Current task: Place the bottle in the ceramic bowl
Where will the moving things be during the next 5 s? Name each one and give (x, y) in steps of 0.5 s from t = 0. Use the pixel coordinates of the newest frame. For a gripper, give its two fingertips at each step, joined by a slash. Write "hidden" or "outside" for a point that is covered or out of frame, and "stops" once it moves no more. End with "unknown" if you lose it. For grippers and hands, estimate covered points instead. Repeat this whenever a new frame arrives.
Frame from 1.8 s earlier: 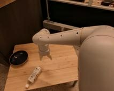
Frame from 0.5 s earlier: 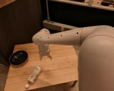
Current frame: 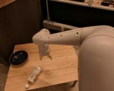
robot's right gripper: (40, 59)/(51, 58) (41, 60)/(52, 60) (40, 60)/(51, 59) (39, 61)/(49, 59) (37, 66)/(45, 58) (37, 67)/(44, 58) (37, 65)/(39, 55) (39, 64)/(36, 55) (37, 66)/(33, 57) (38, 73)/(33, 65) (39, 75)/(34, 67)

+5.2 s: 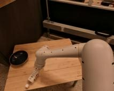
white-labelled plastic bottle: (34, 76) (33, 76) (33, 76) (32, 70) (31, 66) (29, 61) (27, 57) (25, 56) (23, 56) (20, 56) (19, 56)
robot's right gripper: (39, 75)/(33, 67) (39, 75)/(33, 67) (38, 73)/(36, 70) (38, 67)/(37, 66) (34, 60)/(34, 59) (34, 57)/(34, 57) (32, 53)/(32, 52) (30, 53)/(30, 53) (27, 52)/(27, 52) (25, 53)/(25, 52) (25, 55)/(23, 50)

